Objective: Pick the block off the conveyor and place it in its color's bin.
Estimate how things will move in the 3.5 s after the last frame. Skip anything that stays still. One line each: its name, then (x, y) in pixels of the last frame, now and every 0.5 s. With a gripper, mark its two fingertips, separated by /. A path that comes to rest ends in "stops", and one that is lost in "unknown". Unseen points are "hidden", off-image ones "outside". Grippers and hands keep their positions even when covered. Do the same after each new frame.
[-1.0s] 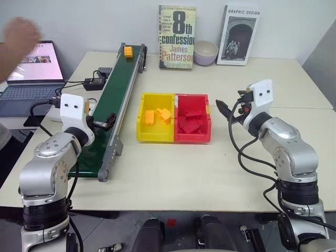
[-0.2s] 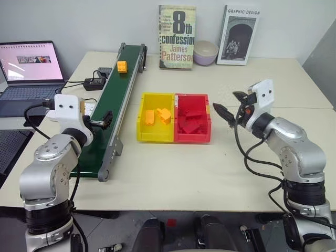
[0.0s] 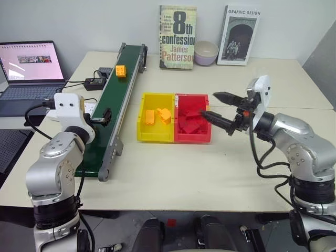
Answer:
yellow-orange toy block: (121, 71) (116, 83) (109, 97) (103, 112) (102, 122) (136, 106) (161, 108) (152, 121)
left gripper: (109, 109)/(81, 108) (113, 111)/(86, 110) (116, 112)/(89, 111) (115, 113)/(91, 113) (110, 118)/(97, 118) (146, 106)/(138, 101) (171, 109)/(164, 103) (153, 116)/(141, 103)
right gripper: (200, 112)/(213, 94) (183, 133)/(188, 107) (180, 133)/(186, 107) (183, 132)/(190, 107) (189, 133)/(196, 108) (195, 133)/(205, 108) (205, 135)/(218, 111) (205, 130)/(217, 107)

